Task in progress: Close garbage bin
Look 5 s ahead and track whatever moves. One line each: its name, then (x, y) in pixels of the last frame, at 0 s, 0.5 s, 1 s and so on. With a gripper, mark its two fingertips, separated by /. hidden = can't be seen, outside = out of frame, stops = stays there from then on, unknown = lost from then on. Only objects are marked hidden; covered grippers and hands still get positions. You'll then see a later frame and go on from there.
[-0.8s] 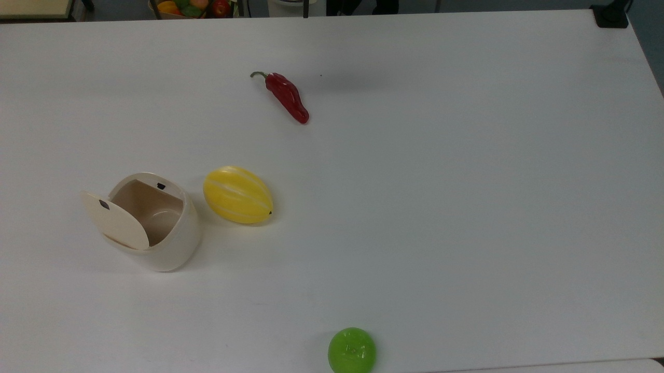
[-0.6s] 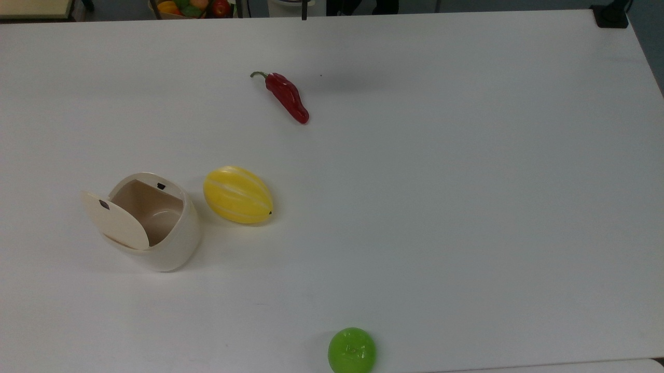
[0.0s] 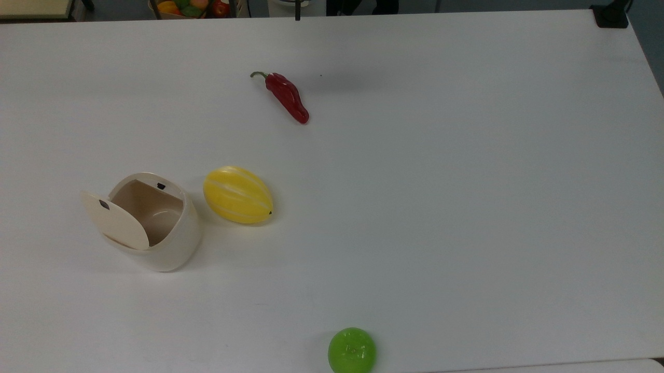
gripper: (238, 15)/(296, 18) (241, 18)/(293, 20) (266, 27)/(270, 27) (268, 31)/(269, 31) (242, 58)/(243, 58) (196, 104)/(197, 105) (147, 138)/(148, 138) (97, 166)/(97, 166) (67, 198)/(68, 198) (66, 202)/(66, 203) (87, 203)/(88, 203)

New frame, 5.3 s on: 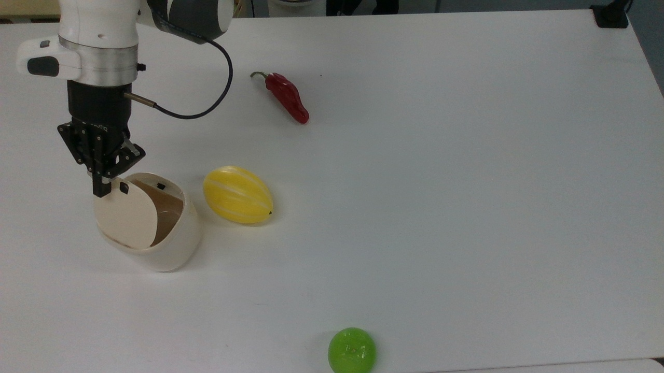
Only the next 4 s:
cream garbage bin lid: (126, 213) (134, 211) (139, 211) stops
gripper: (100, 196)/(101, 196) (130, 188)/(131, 188) (142, 189)/(143, 190) (147, 194)/(148, 194) (148, 194)/(148, 194) (148, 194)/(148, 194) (161, 184)/(161, 184) (226, 125)/(226, 126) (302, 75)/(302, 75)

